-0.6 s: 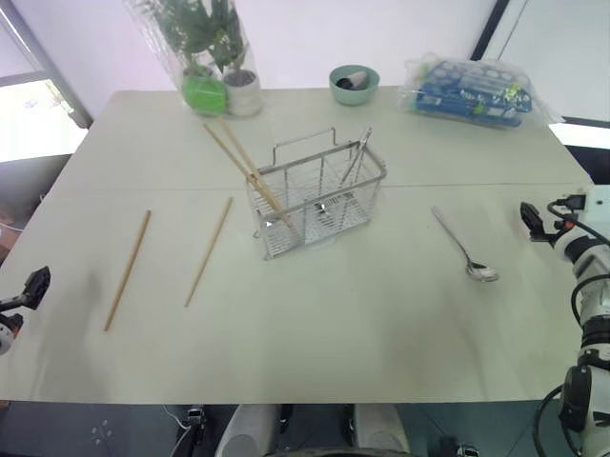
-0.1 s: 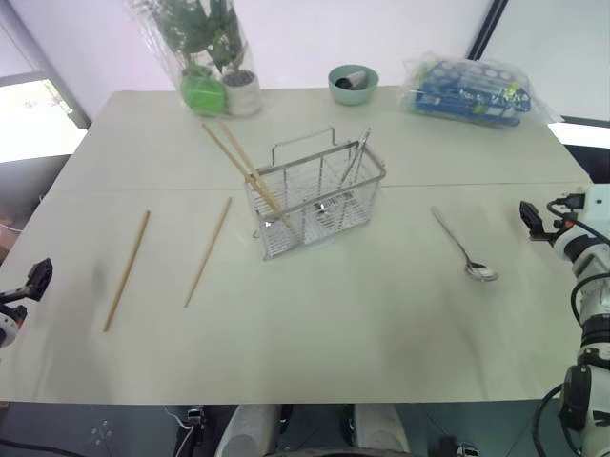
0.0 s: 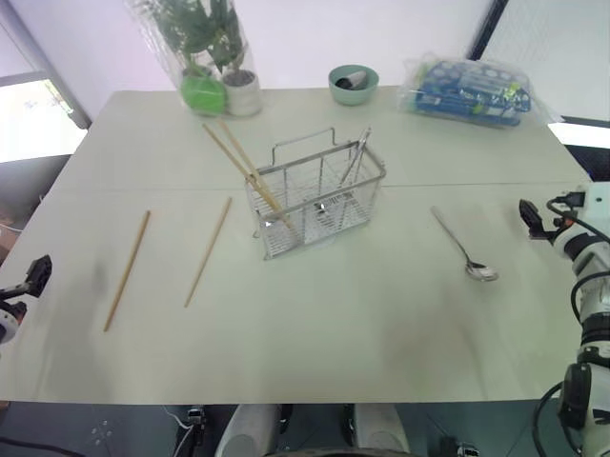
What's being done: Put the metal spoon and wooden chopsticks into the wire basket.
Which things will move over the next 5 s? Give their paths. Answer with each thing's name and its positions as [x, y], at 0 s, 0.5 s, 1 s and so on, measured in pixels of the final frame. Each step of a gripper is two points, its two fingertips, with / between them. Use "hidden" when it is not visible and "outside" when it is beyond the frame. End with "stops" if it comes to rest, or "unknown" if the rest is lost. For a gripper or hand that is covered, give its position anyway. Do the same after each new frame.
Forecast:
metal spoon: [465, 249] [465, 249] [465, 249] [464, 245] [453, 196] [407, 72] [341, 99] [355, 145] stops
left gripper: [49, 256]/[0, 257] [118, 264]/[79, 247] [188, 271]/[158, 237] [231, 269]/[206, 222] [232, 250]/[205, 205] [230, 229]/[201, 187] [230, 217]/[198, 177] [224, 204]/[189, 164] [202, 209]/[166, 180] [177, 220]/[138, 204] [152, 230]/[111, 228]
right gripper: [520, 200]/[567, 194] [489, 219]/[528, 210] [458, 238]/[489, 226] [448, 244]/[462, 235] [448, 197]/[452, 195] [403, 82]/[408, 80] [337, 105]/[344, 103] [324, 103]/[359, 106] [347, 132]/[373, 123] [371, 168]/[390, 143] [396, 204]/[406, 164]

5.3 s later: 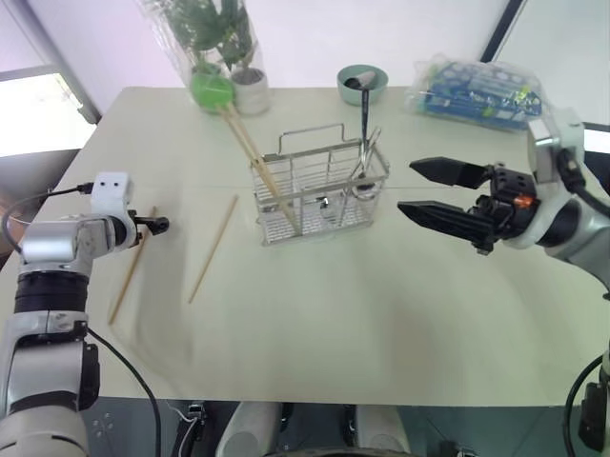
thicker wooden chopstick: [132, 265] [132, 262] [161, 85] [260, 100] [292, 154] [298, 167] stops
thinner wooden chopstick: [214, 248] [214, 248] [214, 248] [214, 248] [214, 248] [214, 248] [214, 248] [212, 244] [180, 98] [249, 78] [278, 135]
left gripper: [166, 225]/[124, 223] [144, 219]/[136, 218] [103, 0]/[94, 0] [248, 2]/[241, 2] [257, 1]/[220, 0] [222, 123]/[173, 116] [239, 201]/[195, 196] [233, 209]/[218, 206] [160, 42]/[152, 41] [235, 0]/[227, 0] [283, 0]/[248, 12]
right gripper: [396, 205]/[409, 165] [398, 210]/[410, 170] [396, 205]/[408, 165] [410, 198]/[425, 162] [408, 194]/[424, 161] [402, 192]/[417, 160] stops

